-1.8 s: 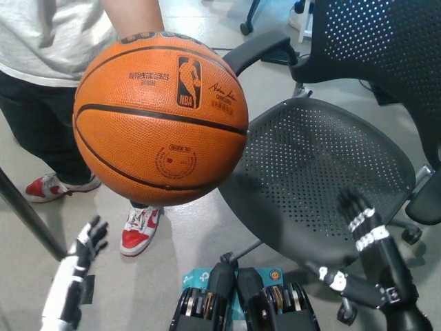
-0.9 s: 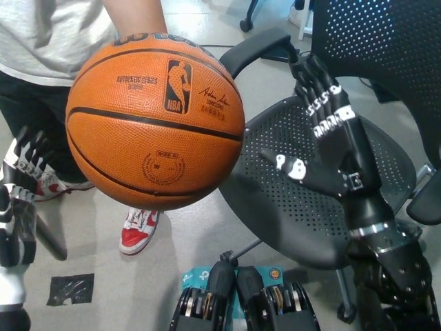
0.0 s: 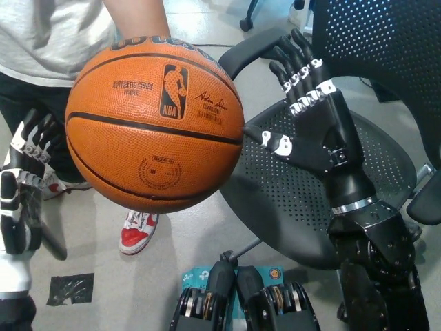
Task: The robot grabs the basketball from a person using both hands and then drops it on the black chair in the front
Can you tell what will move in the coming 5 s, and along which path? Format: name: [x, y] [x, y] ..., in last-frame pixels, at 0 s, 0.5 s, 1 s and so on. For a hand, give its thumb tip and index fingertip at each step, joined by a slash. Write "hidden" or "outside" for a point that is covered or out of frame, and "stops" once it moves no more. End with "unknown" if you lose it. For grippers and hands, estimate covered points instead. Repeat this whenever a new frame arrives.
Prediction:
orange basketball: [154, 125] [173, 119] [184, 111] [189, 112] [169, 115] [168, 110] [183, 118] [206, 105] [206, 103] [216, 92] [217, 77]
left robot hand: [8, 172]/[33, 109] [27, 164]/[55, 97] [32, 163]/[64, 92] [68, 146]/[83, 85] [109, 111]/[90, 73] [121, 91]/[92, 70] [147, 97]/[116, 81] [165, 95]/[136, 79] [165, 94]/[139, 80] [166, 77]/[145, 67] [163, 61]/[142, 50]
right robot hand: [243, 128]/[294, 30] [234, 131]/[278, 39] [242, 107]/[274, 28] [239, 110]/[268, 43] [223, 121]/[256, 59] [215, 119]/[249, 61] [208, 127]/[243, 79] [228, 103]/[269, 51] [241, 104]/[278, 67] [249, 87]/[285, 61] [256, 76]/[293, 47]
person's hand: [112, 139]/[139, 178] [125, 134]/[153, 174] [135, 128]/[161, 167] [139, 128]/[164, 167] [132, 128]/[152, 163] [132, 123]/[150, 157] [139, 131]/[157, 163] [161, 120]/[179, 152] [158, 119]/[176, 149] [167, 110]/[181, 139] [165, 103]/[177, 131]

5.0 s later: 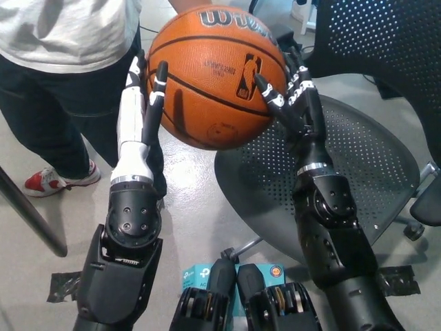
orange basketball: [217, 77] [232, 33] [272, 15] [317, 0] [344, 38] [340, 96] [337, 121] [345, 92] [344, 106] [346, 118] [350, 123]
left robot hand: [163, 61]/[142, 50] [157, 23]/[136, 0] [189, 10]/[164, 0] [231, 0]/[205, 0] [284, 17]/[260, 23] [290, 68]/[273, 82] [287, 91]/[274, 106] [287, 51]/[277, 67] [258, 13]/[260, 28] [219, 22]/[233, 23] [169, 106]/[184, 90]
right robot hand: [256, 76]/[293, 47] [279, 39]/[324, 0] [318, 17]/[370, 0] [356, 0]/[417, 0] [364, 25]/[430, 8] [355, 72]/[420, 51] [354, 93]/[412, 76] [370, 67]/[431, 52] [392, 40]/[440, 23] outside outside
person's hand: [165, 103]/[177, 131] [156, 114]/[167, 138] [108, 121]/[120, 135] [59, 115]/[77, 125] [68, 104]/[90, 120] [71, 105]/[90, 121] [71, 105]/[89, 121] [71, 105]/[89, 121] [67, 102]/[84, 117] outside outside

